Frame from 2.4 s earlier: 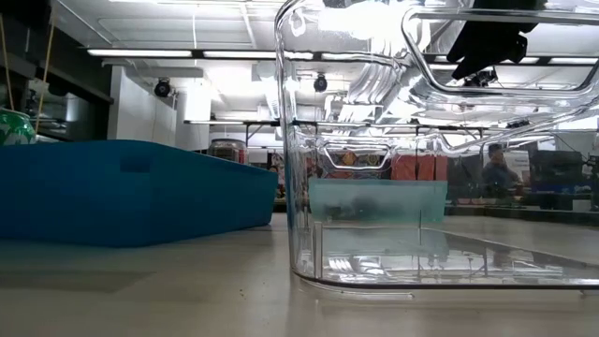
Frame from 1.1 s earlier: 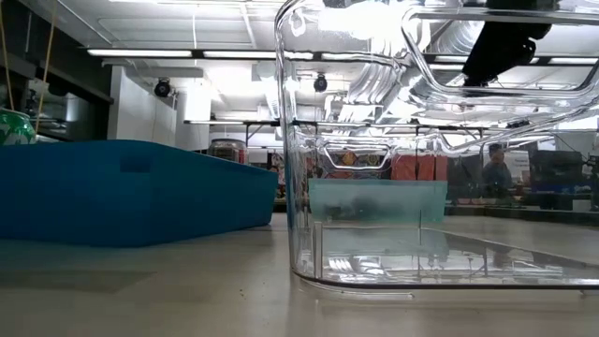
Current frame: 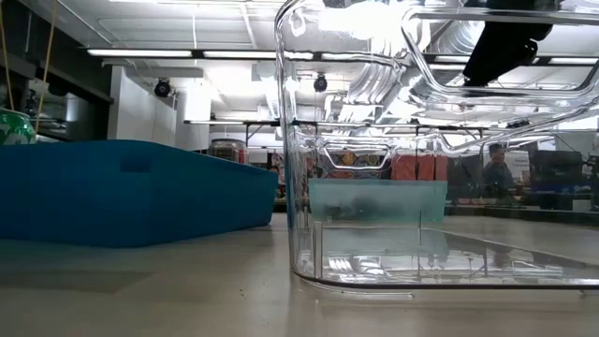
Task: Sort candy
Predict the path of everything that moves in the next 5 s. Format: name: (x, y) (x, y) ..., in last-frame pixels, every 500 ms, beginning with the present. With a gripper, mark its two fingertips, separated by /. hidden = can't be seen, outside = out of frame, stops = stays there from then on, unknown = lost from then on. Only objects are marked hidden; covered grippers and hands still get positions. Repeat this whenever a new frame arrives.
robot's left gripper: outside outside (207, 43)/(207, 43) (166, 122)/(166, 122) (151, 197)/(149, 194) (170, 105)/(163, 71) outside outside outside outside outside
robot's right gripper: (466, 77)/(469, 88) (440, 49)/(444, 67) (436, 44)/(442, 64) (437, 46)/(443, 65) (437, 47)/(444, 66) (443, 31)/(446, 57) outside/(454, 33) outside outside outside outside

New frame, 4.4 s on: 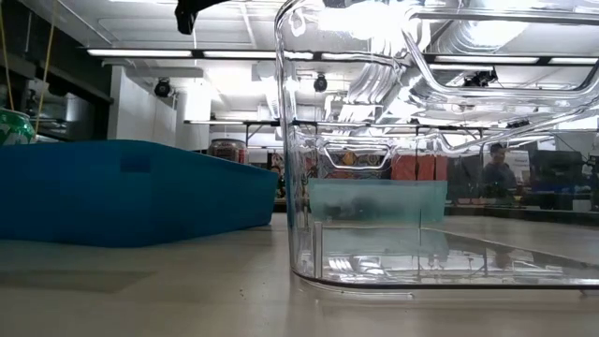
robot's right gripper: outside outside outside outside outside (190, 105)/(191, 106) (208, 140)/(209, 140) (192, 122)/(201, 129) (200, 120)/(214, 129) (288, 100)/(291, 107) (400, 50)/(398, 66)

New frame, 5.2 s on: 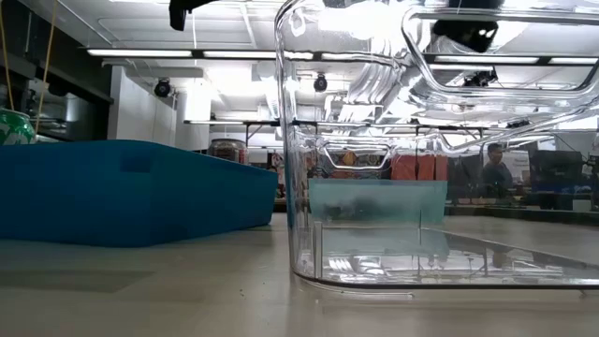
robot's right gripper: (439, 14)/(434, 38) outside/(501, 6) outside/(502, 17) outside/(500, 19) (492, 15)/(481, 41) (491, 17)/(482, 43) (494, 23)/(485, 48) (495, 24)/(484, 48) (484, 28)/(476, 51) (485, 33)/(476, 55) (484, 41)/(476, 61)

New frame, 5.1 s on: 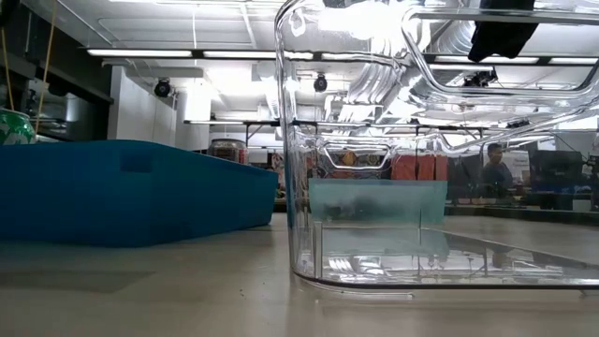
robot's right gripper: (483, 42)/(475, 61) (483, 42)/(475, 61) (483, 42)/(475, 61) (478, 44)/(471, 62) (465, 52)/(461, 69) (468, 68)/(465, 81) (471, 71)/(468, 84) stops

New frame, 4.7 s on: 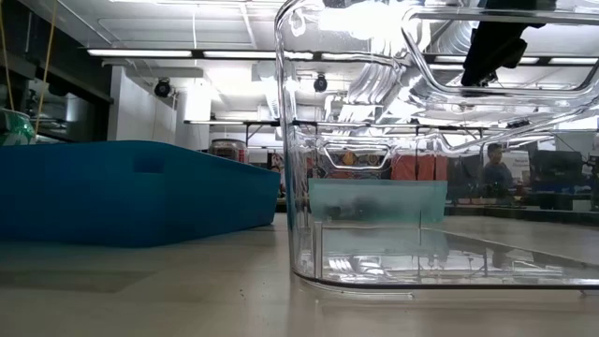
dark candy bar: hidden hidden (77, 7) (143, 53) hidden hidden hidden hidden hidden hidden hidden
robot's left gripper: outside outside outside outside (166, 112)/(166, 112) (135, 201)/(135, 201) (177, 162)/(177, 156) (182, 48)/(179, 22) (185, 40)/(182, 15) (192, 46)/(193, 26) (192, 45)/(194, 25)
robot's right gripper: (468, 73)/(466, 85) (468, 73)/(466, 85) (467, 73)/(465, 85) (464, 71)/(461, 83) (465, 72)/(462, 84) (465, 72)/(462, 84) (465, 72)/(462, 84) (464, 71)/(461, 83) (539, 46)/(531, 71) outside outside

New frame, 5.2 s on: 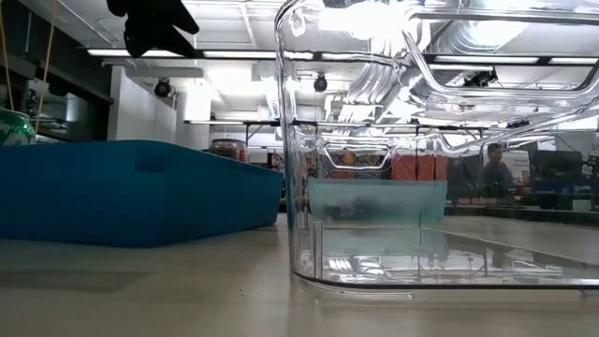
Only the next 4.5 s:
robot's left gripper: (196, 42)/(198, 20) (201, 36)/(203, 14) (201, 36)/(203, 14) (201, 37)/(202, 15) (201, 37)/(202, 16) (201, 36)/(202, 15) outside outside stops
robot's right gripper: outside outside outside outside outside outside (243, 31)/(243, 31) (201, 159)/(202, 160) (190, 158)/(210, 166) (271, 84)/(276, 98)

